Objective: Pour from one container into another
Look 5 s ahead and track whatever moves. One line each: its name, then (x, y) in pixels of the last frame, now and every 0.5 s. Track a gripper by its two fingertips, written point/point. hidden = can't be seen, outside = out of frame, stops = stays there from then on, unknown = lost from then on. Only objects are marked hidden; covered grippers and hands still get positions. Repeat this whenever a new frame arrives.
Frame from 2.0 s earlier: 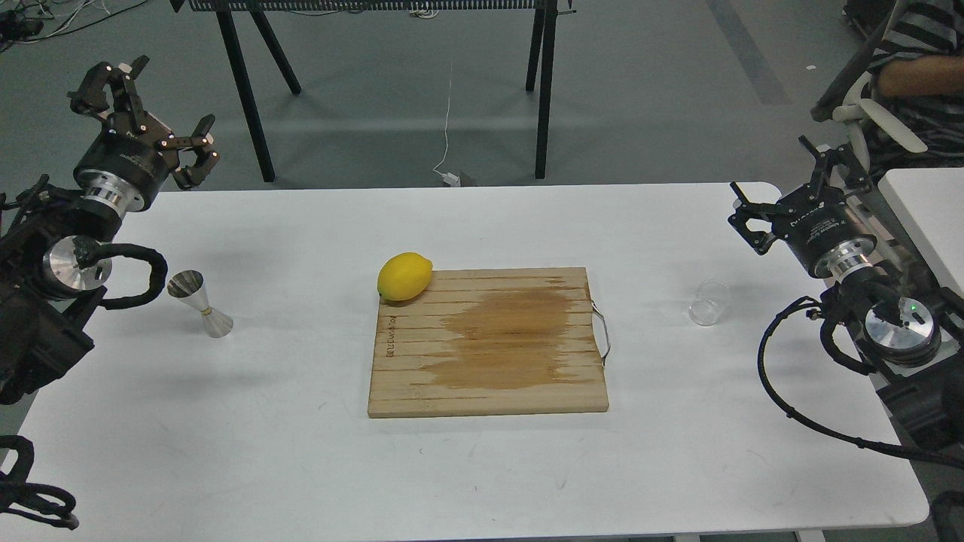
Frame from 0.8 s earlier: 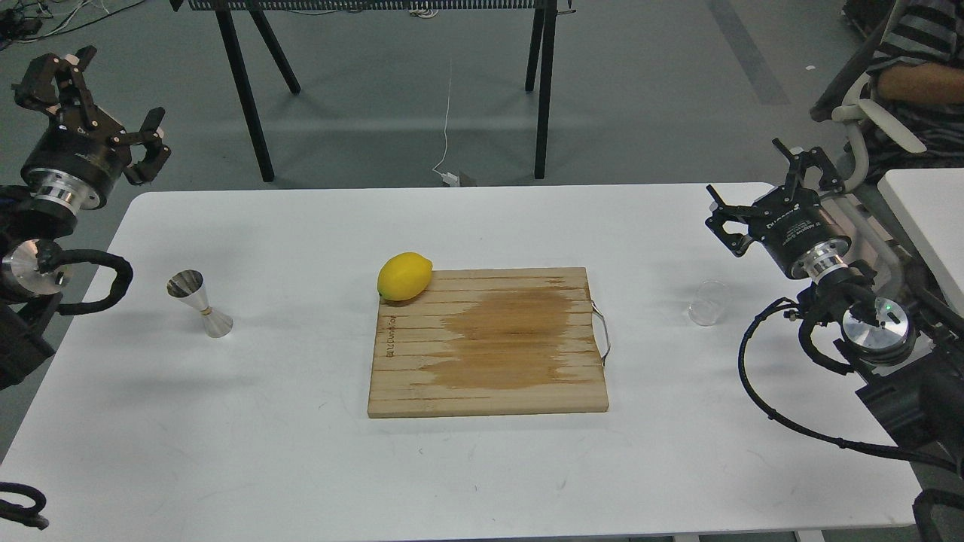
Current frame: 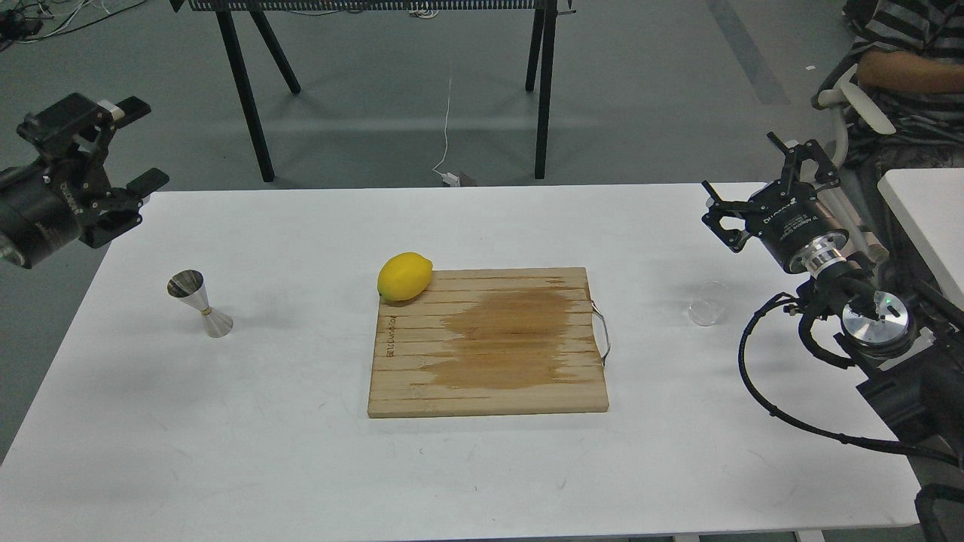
steel jigger: (200, 304) (200, 304) (200, 304) (200, 304) (200, 303) (200, 303) (200, 303) (204, 279) (206, 239) (325, 168) (499, 246)
robot's left gripper: (141, 117)/(155, 178) (194, 262)/(156, 283) (212, 312)/(159, 315) (204, 309)/(150, 313) (216, 303)/(163, 306) (223, 295)/(173, 299) (222, 292)/(203, 293) (216, 296)/(216, 296) (221, 238)/(221, 238) (345, 167)/(345, 167) (509, 245)/(508, 245)
robot's right gripper: (768, 134)/(708, 177) (767, 133)/(707, 177) (767, 132)/(708, 176) (768, 133)/(708, 177) (764, 137)/(705, 182) (763, 137)/(704, 182) (766, 137)/(708, 182) (770, 137)/(712, 183) (781, 134)/(722, 179) (841, 118)/(776, 165) (857, 120)/(790, 165)

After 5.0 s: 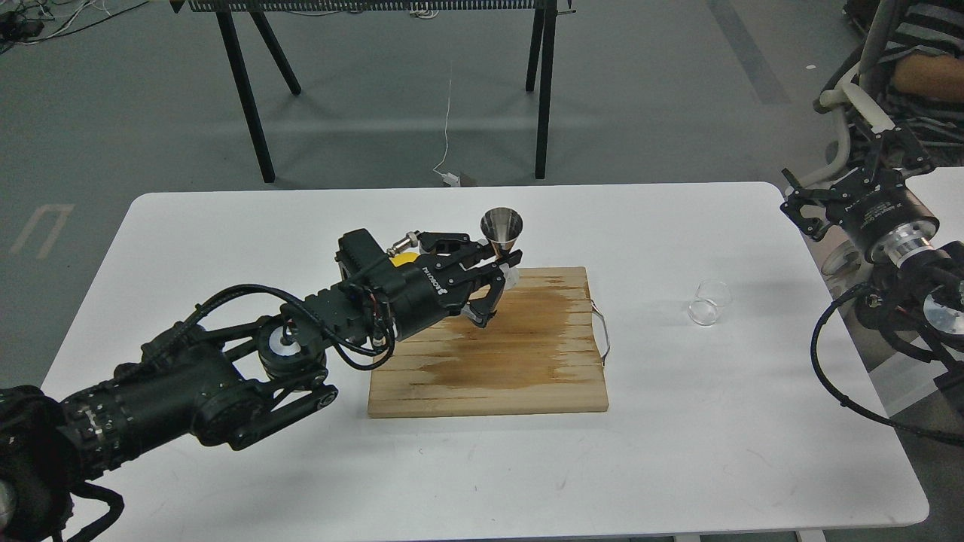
steel jigger: (505, 248) (556, 288) (515, 294) (518, 303) (518, 312) (510, 324) stops
robot's left gripper: (511, 248)/(511, 247) (563, 296)/(563, 295) (522, 297)/(522, 296) (526, 308)/(525, 307) (533, 327)/(520, 312) (536, 336)/(512, 307) (537, 348)/(502, 303) (544, 349)/(508, 303) (551, 351)/(515, 304) (540, 347)/(505, 301) (507, 345)/(473, 299)

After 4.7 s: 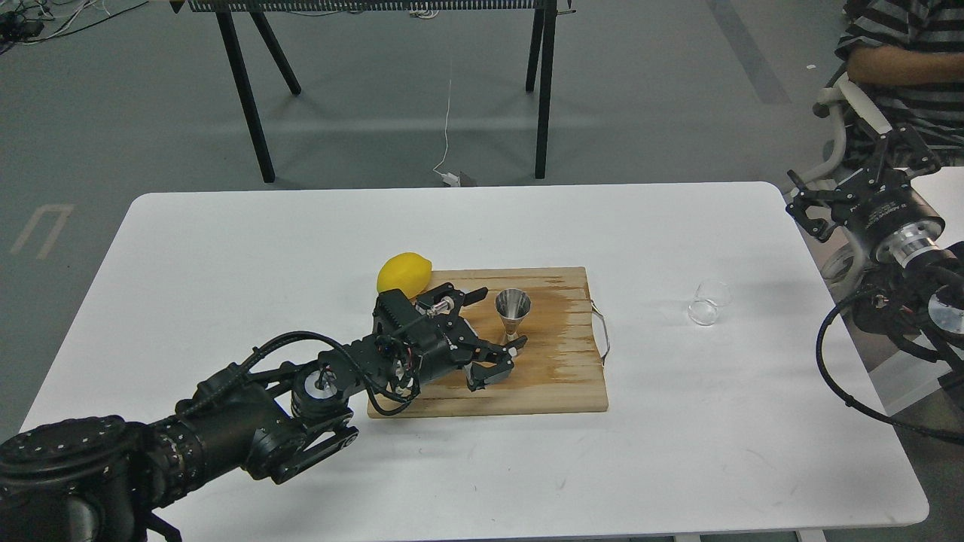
robot's left gripper: (522, 341)/(486, 296) (480, 342)/(445, 297) (353, 247)/(305, 223) (222, 98)/(217, 145) (164, 76)/(204, 136) (167, 76)/(207, 136) (167, 74)/(207, 134) (160, 71)/(200, 132) (159, 68)/(200, 130) (147, 65)/(188, 127) (139, 60)/(180, 123)
robot's right gripper: (862, 121)/(795, 167) (862, 121)/(795, 167) (858, 119)/(791, 165) (835, 120)/(773, 168) (895, 121)/(829, 179) (910, 225)/(841, 273) (876, 260)/(801, 287) (811, 300)/(743, 310) (761, 305)/(700, 312) (738, 304)/(680, 311) (733, 299)/(684, 305)

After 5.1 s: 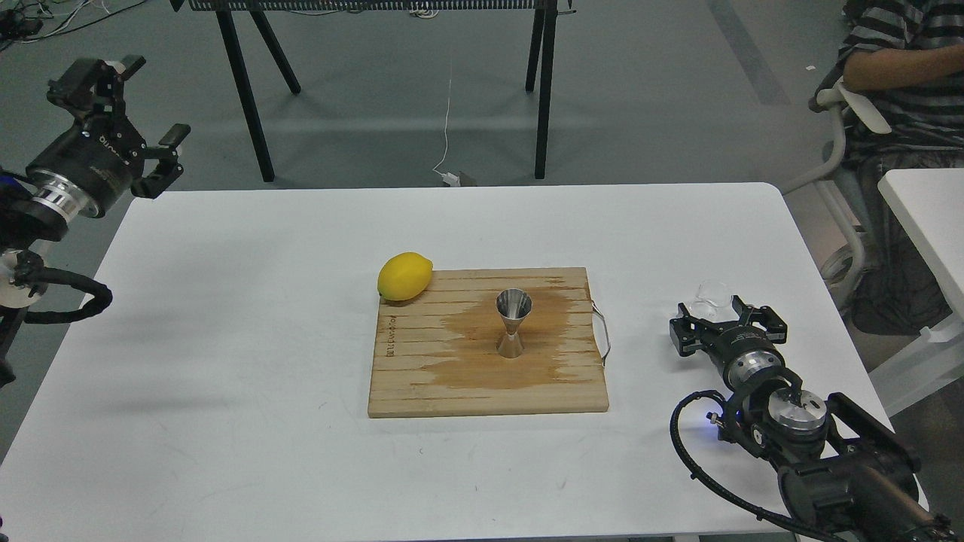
small clear glass cup: (708, 304) (705, 301) (675, 265) (626, 206) (580, 204) (555, 218) (554, 235) (546, 250) (543, 257) (540, 263) (540, 265)
robot's left gripper: (138, 61)/(180, 124) (128, 61)/(170, 124) (125, 60)/(168, 123) (123, 56)/(167, 120) (120, 54)/(165, 117) (116, 53)/(160, 116) stops
robot's right gripper: (730, 298)/(688, 303) (711, 298)/(703, 299) (671, 261)/(664, 262) (629, 204)/(621, 208) (582, 194)/(574, 200) (550, 214)/(543, 221) (565, 226)/(559, 234) (547, 243)/(543, 252) (553, 247)/(549, 256) (544, 252)/(542, 261) (544, 253)/(542, 261)

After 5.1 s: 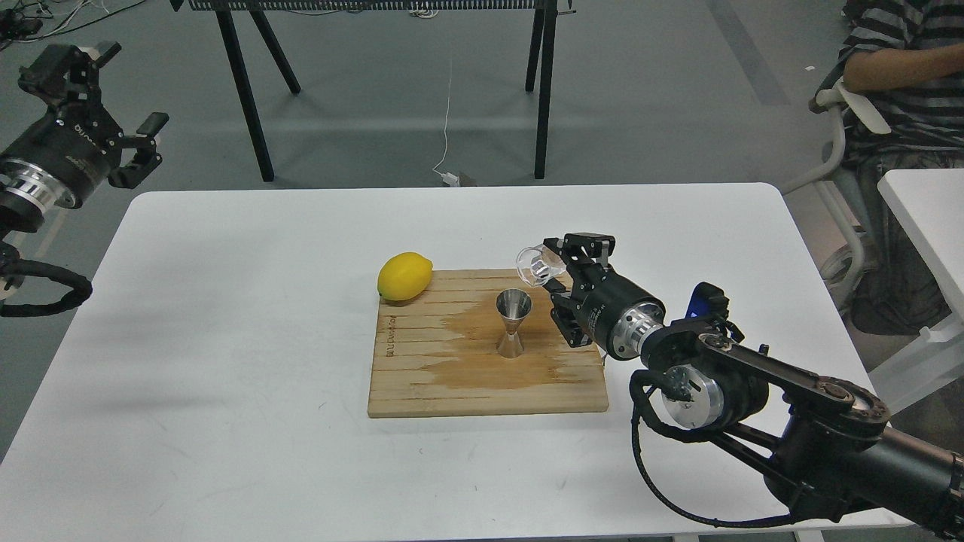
small clear glass cup: (541, 265) (530, 268) (527, 269) (526, 269) (524, 267) (523, 261) (521, 267) (528, 266) (522, 265) (521, 264) (513, 266)
robot's left gripper: (112, 47)/(156, 111) (106, 45)/(151, 110) (105, 45)/(150, 110) (105, 45)/(150, 110) (105, 45)/(150, 110) (105, 45)/(150, 110) (104, 45)/(149, 109) (103, 44)/(148, 109) (98, 43)/(144, 108) stops
robot's right gripper: (545, 252)/(543, 260) (533, 255)/(532, 263) (531, 249)/(531, 258) (528, 253)/(529, 262) (526, 252)/(527, 261) (526, 246)/(527, 254) (524, 250)/(526, 258) (530, 253)/(532, 260) (524, 251)/(527, 258) (522, 250)/(525, 258) (516, 256)/(519, 263)

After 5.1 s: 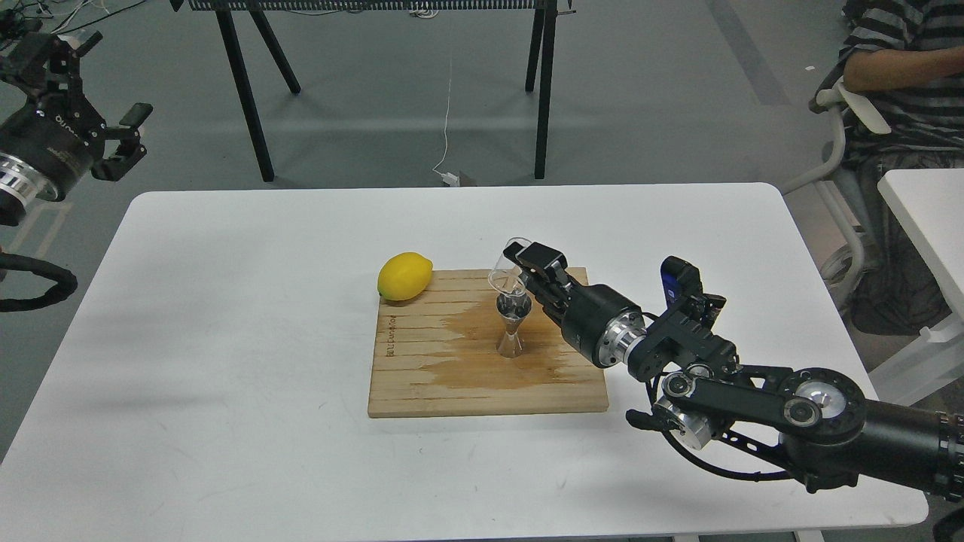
small clear glass cup: (511, 267) (508, 265) (512, 265) (555, 211) (672, 196) (729, 231) (729, 265) (724, 294) (711, 300) stops
robot's left gripper: (94, 36)/(140, 102) (84, 33)/(132, 100) (84, 33)/(131, 100) (84, 32)/(131, 99) (83, 31)/(130, 98) (73, 17)/(123, 86) stops
robot's right gripper: (513, 257)/(516, 264) (509, 255)/(512, 262) (511, 255)/(515, 262) (564, 192)/(562, 204) (695, 173)/(684, 179) (737, 236)/(724, 237) (742, 262)/(729, 262) (732, 291)/(711, 290) (722, 301)/(697, 300) (738, 312)/(682, 309) (733, 294)/(675, 295)

